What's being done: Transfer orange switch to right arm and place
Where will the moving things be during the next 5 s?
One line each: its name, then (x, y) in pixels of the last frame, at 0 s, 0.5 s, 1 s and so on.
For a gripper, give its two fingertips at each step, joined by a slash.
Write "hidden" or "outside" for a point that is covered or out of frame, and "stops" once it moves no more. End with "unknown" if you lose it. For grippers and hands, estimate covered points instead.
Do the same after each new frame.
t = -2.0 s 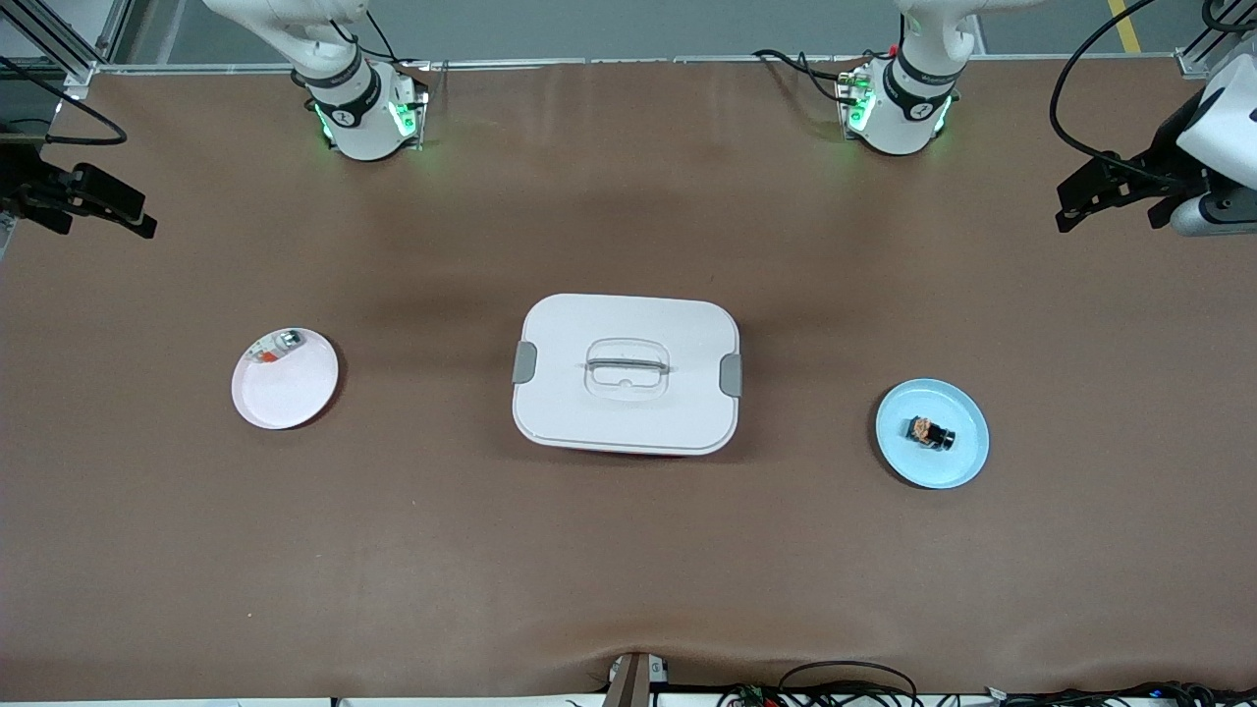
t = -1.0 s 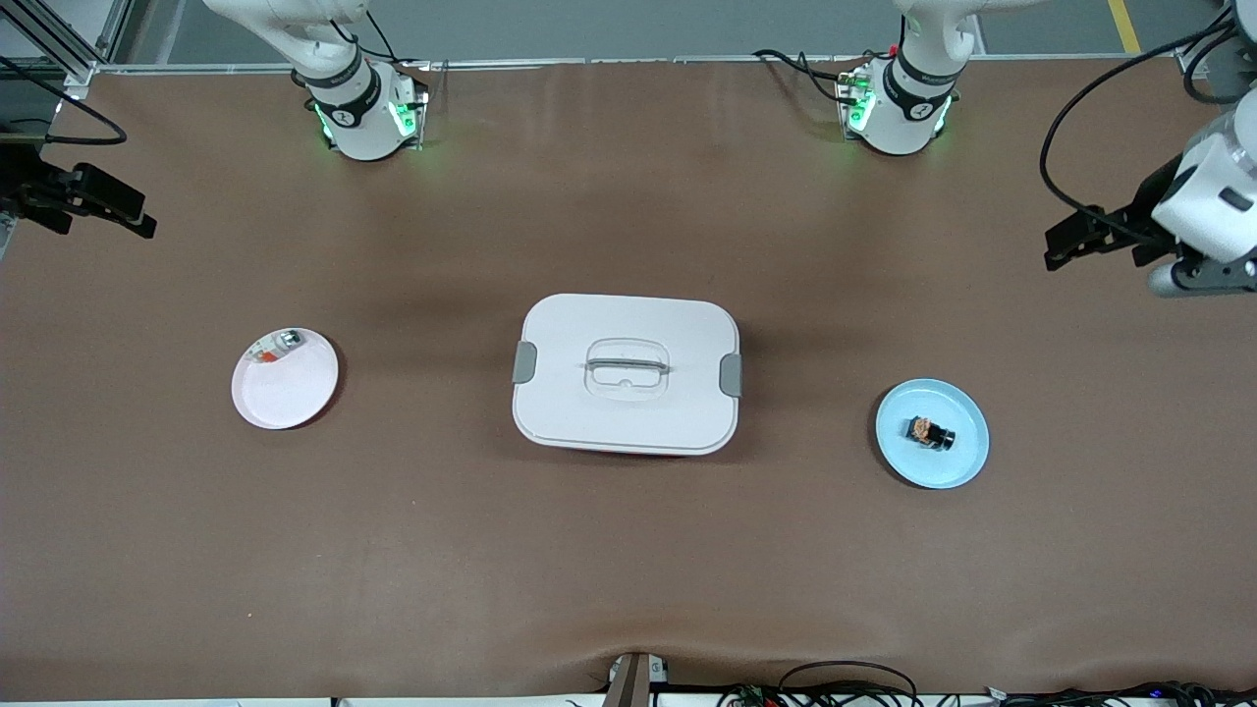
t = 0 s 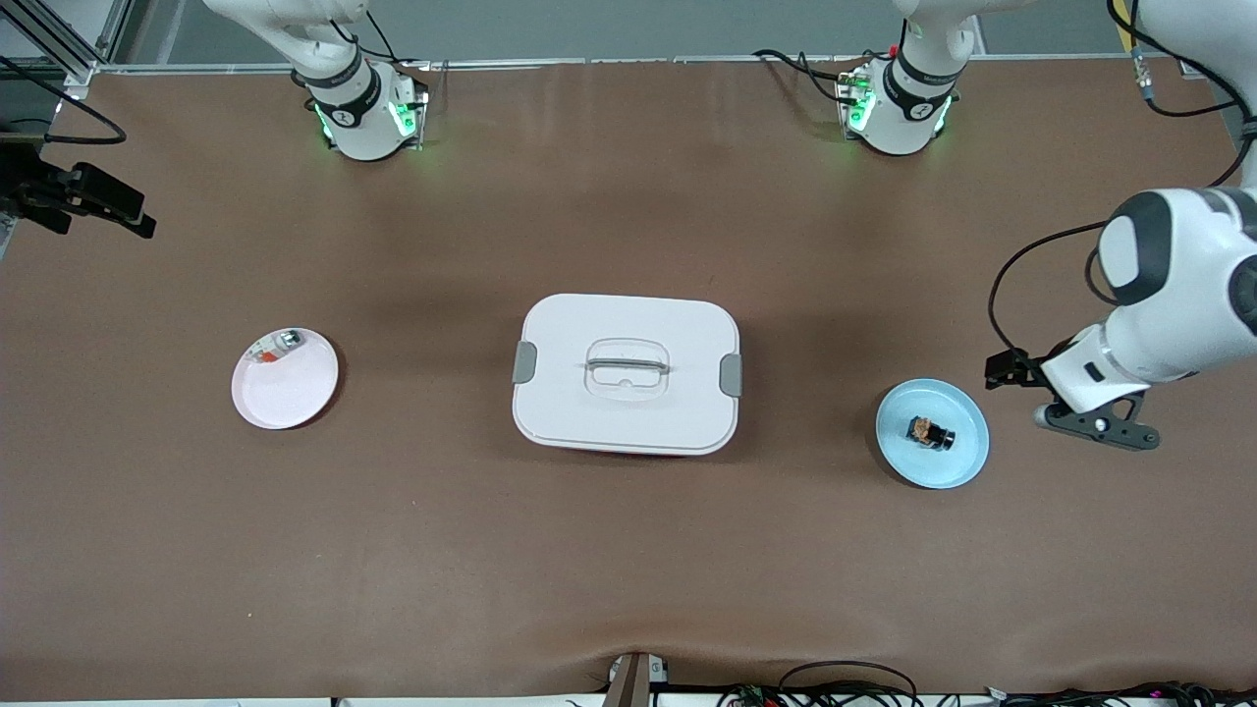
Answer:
orange and black switch: (931, 432) (931, 432) (931, 432) (931, 432) (931, 432) (931, 432) (931, 432) (935, 431) (938, 429) (944, 424) (950, 390)
robot's left gripper: (990, 384)/(1053, 400) (961, 401)/(1018, 421) (945, 409)/(999, 429) (928, 419)/(980, 439) (914, 417)/(966, 439) (912, 418)/(962, 441) (908, 416)/(957, 439) (906, 419)/(952, 440) (910, 424)/(946, 441) (931, 425)/(971, 443) (938, 382)/(982, 398)
robot's right gripper: (67, 224)/(146, 228) (67, 224)/(146, 228) (67, 224)/(146, 228) (67, 224)/(146, 228) (67, 224)/(146, 228) (67, 224)/(146, 228) (68, 227)/(148, 231) (123, 228)/(205, 223) (214, 213)/(293, 206) (348, 162)/(424, 163) (376, 147)/(452, 145)

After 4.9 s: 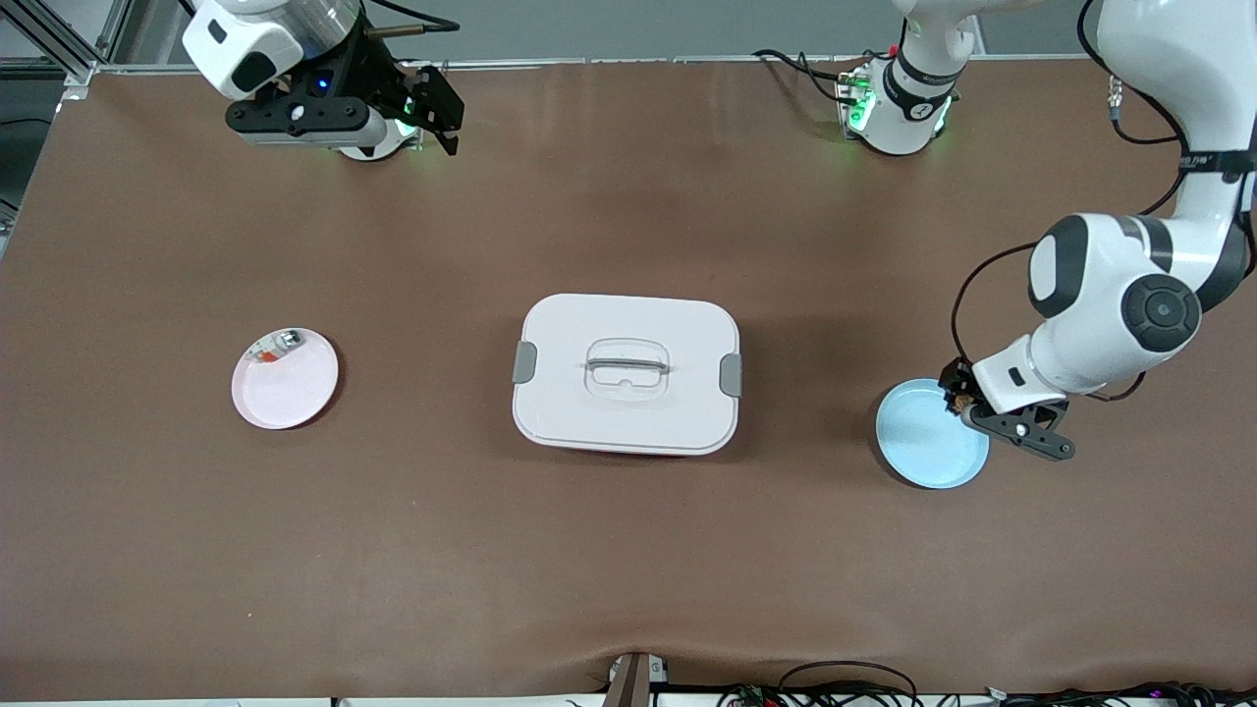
orange and black switch: (962, 403) (919, 359) (811, 322) (727, 314) (642, 306) (641, 308) (636, 306) (628, 304) stops
robot's left gripper: (948, 398)/(992, 415) (893, 352)/(938, 360) (779, 318)/(820, 302) (699, 313)/(729, 277) (628, 310)/(647, 264) (628, 317)/(642, 268) (623, 321)/(635, 271) (614, 320)/(626, 271) (611, 318)/(623, 270) stops
robot's right gripper: (373, 147)/(450, 145) (398, 149)/(473, 143) (484, 194)/(554, 188) (536, 237)/(589, 241) (565, 273)/(612, 281) (573, 282)/(622, 287) (600, 282)/(652, 281) (596, 293)/(648, 291) (600, 300)/(647, 298) (621, 303)/(641, 302) (621, 303)/(641, 302)

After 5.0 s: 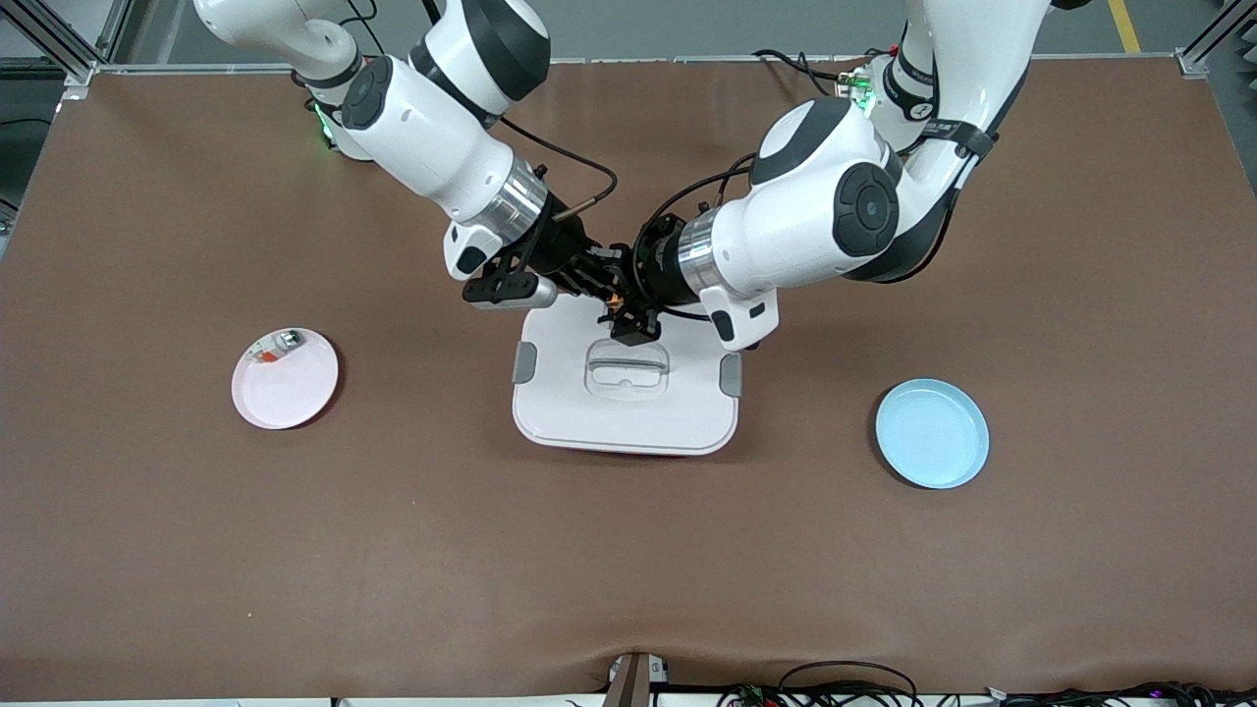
orange and black switch: (619, 304) (570, 295) (522, 286) (473, 277) (356, 293) (264, 318) (243, 352) (245, 365) (264, 366) (284, 367) (296, 368)
robot's left gripper: (603, 318)/(620, 262) (605, 324)/(623, 259) (690, 368)/(717, 309) (804, 383)/(855, 344) (906, 377)/(975, 348) (1028, 351)/(1108, 326) (1052, 299)/(1138, 285) (1068, 256)/(1155, 250) (1070, 243)/(1157, 239) (1066, 245)/(1152, 242) (1062, 248)/(1148, 246)
robot's right gripper: (621, 303)/(641, 302) (622, 302)/(642, 301) (579, 278)/(601, 275) (466, 270)/(490, 260) (331, 287)/(353, 269) (240, 324)/(256, 301) (227, 363)/(241, 342) (232, 379)/(244, 360) (256, 387)/(265, 368) (281, 378)/(289, 360) (289, 379)/(296, 362)

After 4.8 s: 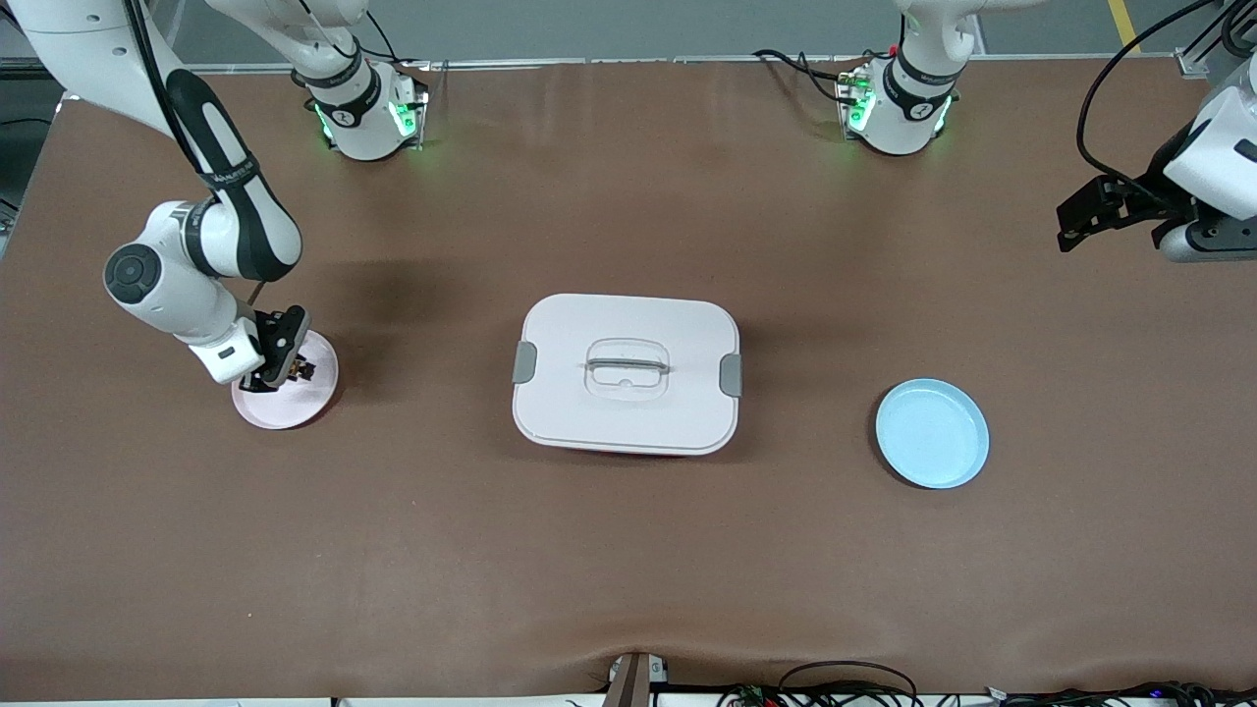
robot's left gripper: (1064, 245)/(1150, 243) (1062, 249)/(1147, 246) (1060, 250)/(1145, 247) (1061, 255)/(1146, 253) (1046, 270)/(1129, 269) stops
robot's right gripper: (286, 377)/(294, 359) (293, 381)/(300, 363) (294, 381)/(300, 363) (286, 391)/(301, 351) (266, 392)/(286, 343) (234, 385)/(281, 351) (228, 372)/(282, 373) (192, 394)/(249, 399) (149, 388)/(212, 396) (126, 375)/(193, 384) (102, 345)/(175, 354)

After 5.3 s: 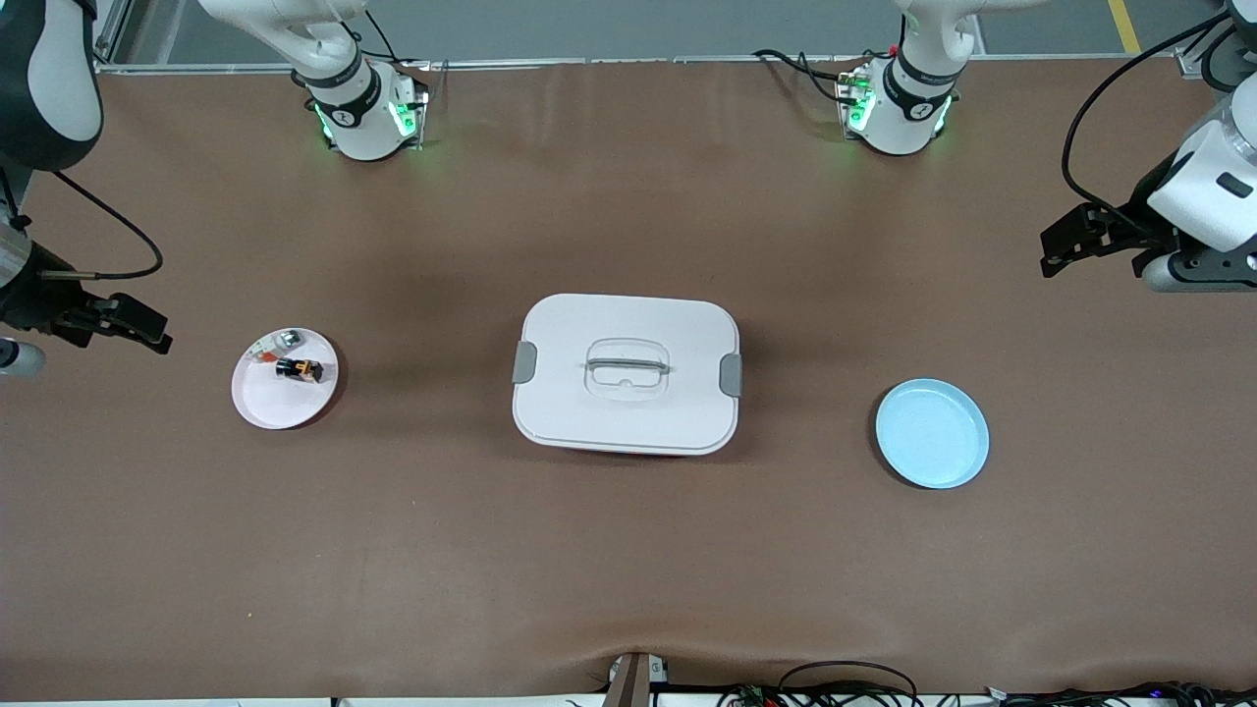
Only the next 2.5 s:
robot's right gripper: (85, 339)/(160, 345) (78, 307)/(152, 314) (60, 274)/(137, 279) (28, 276)/(111, 281) (4, 272)/(90, 279) (6, 268)/(92, 273)

